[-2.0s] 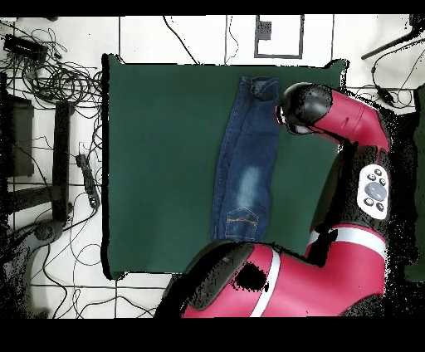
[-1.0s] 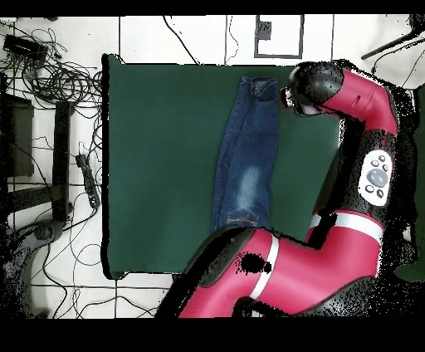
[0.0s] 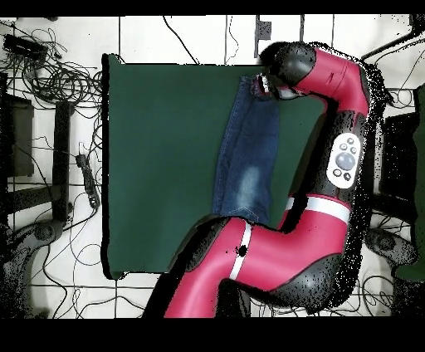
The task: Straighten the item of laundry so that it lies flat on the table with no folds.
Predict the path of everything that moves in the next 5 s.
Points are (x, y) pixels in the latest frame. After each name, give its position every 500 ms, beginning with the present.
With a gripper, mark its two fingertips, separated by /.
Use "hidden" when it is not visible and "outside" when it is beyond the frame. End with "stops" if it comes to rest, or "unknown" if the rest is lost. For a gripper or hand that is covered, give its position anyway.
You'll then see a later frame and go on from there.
gripper: (269, 86)/(282, 82) (260, 80)/(273, 75) (245, 76)/(258, 72) (237, 85)/(250, 80) (237, 95)/(249, 91) (244, 90)/(257, 85) (254, 87)/(267, 82) (258, 93)/(270, 88) (255, 97)/(267, 92) (253, 95)/(265, 91) (255, 96)/(255, 95)

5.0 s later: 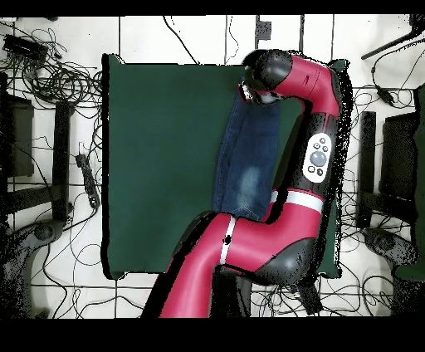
gripper: (255, 96)/(255, 95) (252, 97)/(252, 97) (253, 91)/(253, 91) (256, 82)/(256, 82) (258, 76)/(258, 76) (260, 75)/(260, 75) (260, 73)/(260, 73) (258, 71)/(261, 70) (254, 64)/(267, 61) (254, 59)/(267, 56) (253, 63)/(266, 59)

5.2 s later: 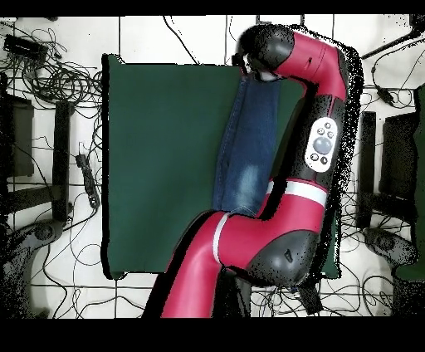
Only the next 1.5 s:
gripper: (254, 66)/(267, 62) (263, 76)/(277, 72) (274, 86)/(288, 83) (283, 97)/(298, 94)

